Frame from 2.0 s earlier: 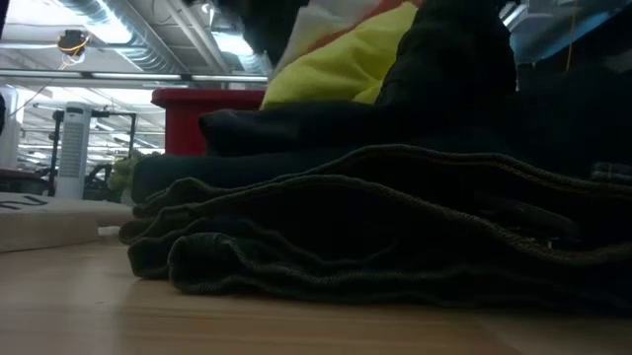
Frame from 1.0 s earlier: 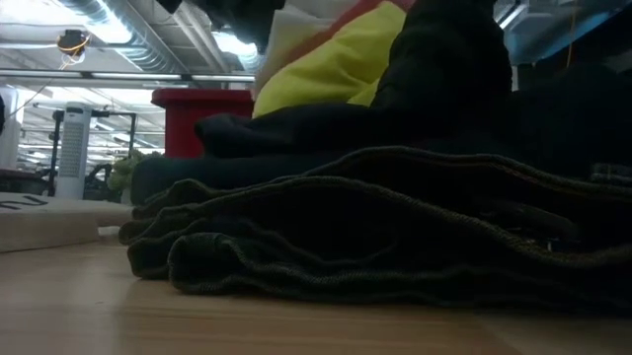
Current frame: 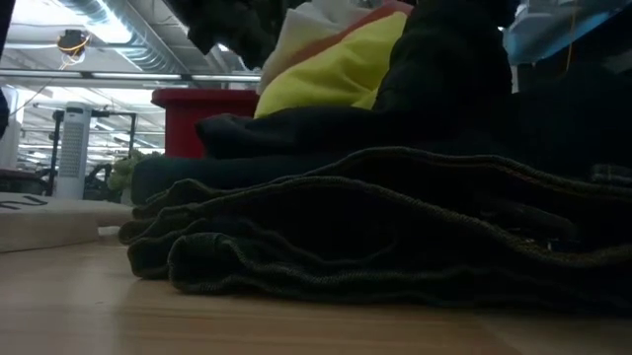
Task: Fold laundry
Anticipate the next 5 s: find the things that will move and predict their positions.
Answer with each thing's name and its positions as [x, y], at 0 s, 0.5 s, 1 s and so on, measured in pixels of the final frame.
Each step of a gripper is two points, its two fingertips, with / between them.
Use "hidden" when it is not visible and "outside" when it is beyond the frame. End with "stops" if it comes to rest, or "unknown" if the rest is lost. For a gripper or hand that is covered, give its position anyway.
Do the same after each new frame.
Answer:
robot's left gripper: [357, 96]/[357, 96] [298, 8]/[298, 7] [193, 92]/[196, 73] [171, 167]/[182, 137] [182, 171]/[194, 140] [191, 185]/[204, 151] [195, 177]/[208, 140] [219, 176]/[230, 144] [219, 167]/[222, 134] [213, 180]/[221, 140] [214, 200]/[231, 143]
robot's right gripper: [398, 77]/[398, 77] outside/[422, 1] [543, 35]/[566, 72] [587, 112]/[627, 162] [544, 146]/[577, 191] [550, 153]/[585, 200] [538, 157]/[573, 207] [536, 152]/[570, 203] [536, 152]/[570, 203] [537, 153]/[569, 203] [510, 153]/[540, 200]

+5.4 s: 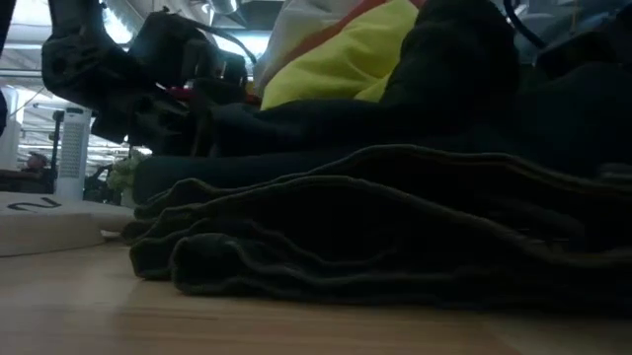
folded dark jeans: [398, 232] [387, 236] [377, 239] [355, 237] [341, 235] [338, 239] [333, 236] [330, 237] [329, 239] [326, 241] [324, 235]
folded navy garment: [409, 152] [402, 145] [394, 137] [380, 110] [370, 120] [370, 123] [368, 121] [367, 121] [367, 121] [363, 121] [355, 104]
yellow, white and black garment: [375, 74] [381, 64] [387, 55] [385, 35] [360, 47] [363, 51] [346, 49] [334, 49] [344, 50] [338, 51] [351, 39]
robot's left gripper: [245, 211]/[264, 150] [270, 222]/[289, 157] [265, 191]/[267, 181] [263, 132]/[264, 121] [240, 186]/[242, 177] [223, 196]/[242, 136] [200, 231]/[225, 185] [207, 227]/[230, 181] [227, 237]/[254, 186] [191, 245]/[219, 200] [222, 249]/[252, 194]
robot's right gripper: [535, 185]/[576, 232] [495, 210]/[535, 257] [488, 213]/[491, 217] [462, 164]/[463, 166] [459, 155]/[460, 157] [470, 174]/[471, 176] [472, 178]/[473, 180] [465, 174]/[467, 176] [466, 175]/[468, 178] [466, 174]/[468, 177] [476, 170]/[478, 173]

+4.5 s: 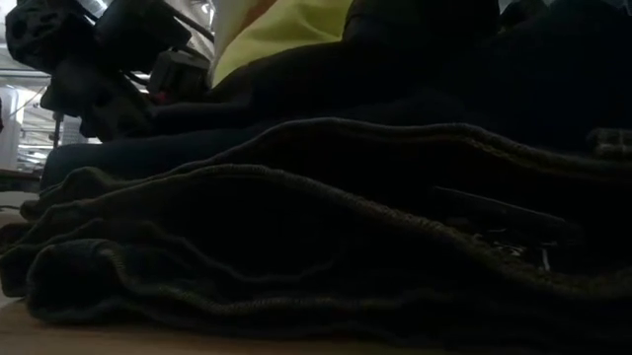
folded dark jeans: [326, 241] [324, 235] [321, 202] [307, 227] [296, 246] [295, 239] [291, 229] [291, 228] [291, 227] [288, 228] [276, 231]
folded navy garment: [363, 121] [355, 104] [336, 84] [308, 78] [285, 75] [287, 88] [312, 125] [314, 134] [316, 143] [312, 143] [298, 141]
yellow, white and black garment: [338, 51] [351, 39] [326, 15] hidden hidden hidden [282, 50] [287, 56] [291, 61] [286, 62] [267, 61]
robot's left gripper: [191, 245]/[219, 200] [222, 249]/[252, 194] [245, 225]/[249, 216] [236, 166]/[239, 156] [231, 131]/[234, 122] [223, 101]/[226, 92] [208, 195]/[212, 188] [200, 202]/[204, 196] [181, 211]/[193, 187] [180, 215]/[192, 192] [179, 216]/[190, 194]
robot's right gripper: [466, 174]/[468, 177] [476, 170]/[478, 173] [468, 136]/[470, 140] [420, 64]/[420, 66] [402, 45]/[403, 47] [391, 37]/[391, 39] [431, 153]/[442, 169] [488, 183]/[546, 251] [432, 189]/[477, 243] [412, 197]/[460, 255] [381, 207]/[430, 265]

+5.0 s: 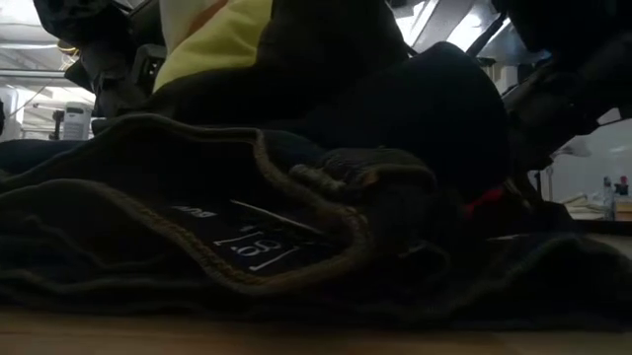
folded dark jeans: [276, 231] [269, 229] [261, 227] [261, 227] [261, 227] [255, 227] [252, 227] [252, 227] [259, 222] [272, 215] [346, 221]
folded navy garment: [298, 141] [294, 139] [286, 139] [286, 139] [286, 139] [282, 135] [278, 133] [277, 133] [278, 132] [281, 130] [336, 152]
yellow, white and black garment: [267, 61] [269, 60] [260, 61] [260, 61] [260, 61] [254, 56] [248, 52] [245, 51] [249, 51] [259, 52] [328, 73]
robot's left gripper: [179, 216]/[190, 194] [186, 212]/[197, 189] [152, 201]/[162, 181] [96, 205]/[106, 187] outside [135, 141]/[138, 130] [149, 170]/[152, 147] [143, 196]/[146, 175] [128, 200]/[134, 176] [114, 218]/[125, 191] [172, 207]/[184, 177]
robot's right gripper: [381, 207]/[430, 265] [391, 223]/[403, 238] [398, 234]/[401, 237] [403, 236]/[405, 240] [399, 234]/[401, 237] [404, 236]/[407, 239] [395, 233]/[398, 235] [387, 226]/[390, 229] [381, 211]/[382, 214] [394, 218]/[396, 220] [442, 215]/[443, 217]

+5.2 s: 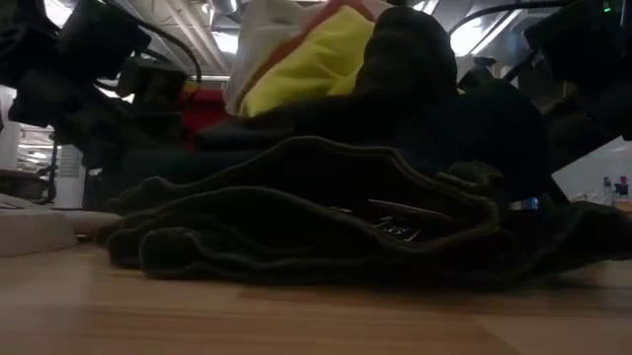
folded dark jeans: [355, 220] [355, 219] [366, 221] [383, 223] [382, 220] [373, 191] [368, 141] [363, 92] [355, 78] [346, 95] hidden
folded navy garment: [346, 156] [346, 155] [354, 154] [371, 155] [380, 146] [377, 114] [370, 70] [364, 26] [355, 21] [346, 52] hidden
yellow, white and black garment: [336, 79] [336, 78] [346, 75] [363, 71] [354, 63] hidden hidden hidden hidden [336, 5] hidden
robot's left gripper: [185, 217]/[198, 188] [206, 235]/[221, 210] [207, 240]/[225, 215] [242, 242]/[263, 212] [269, 209]/[269, 207] [273, 134]/[273, 133] [286, 64]/[286, 63] [297, 17]/[297, 16] outside [312, 51]/[312, 50] [298, 152]/[299, 152]
robot's right gripper: [445, 214]/[447, 216] [445, 214]/[446, 216] [441, 205]/[443, 208] [438, 197]/[440, 200] [421, 137]/[422, 139] [419, 87]/[420, 89] [406, 40]/[406, 42] outside outside [346, 40]/[346, 41] [352, 140]/[353, 141]

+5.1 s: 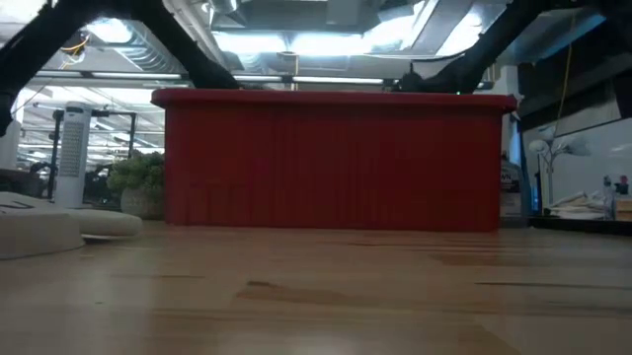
red plastic bin: [334, 159] [334, 159] [330, 157] [331, 157] [334, 158] [335, 158] [335, 158] [335, 158] [332, 157] [327, 157] [320, 157]
robot's left gripper: [297, 167]/[298, 166] [295, 176]/[297, 173] [274, 186]/[279, 181] [260, 171]/[266, 167] [272, 137]/[277, 133] [320, 97]/[320, 96] [332, 160]/[332, 160] [319, 105]/[320, 102] [278, 82]/[274, 73] [249, 141]/[248, 136] [264, 87]/[265, 77]
robot's right gripper: [361, 160]/[362, 160] [367, 175]/[375, 183] [369, 176]/[384, 188] [384, 172]/[400, 183] [379, 121]/[391, 135] [359, 98]/[359, 99] [361, 105]/[361, 105] [345, 65]/[347, 71] [413, 75]/[406, 94] [432, 125]/[425, 133] [416, 124]/[412, 130]

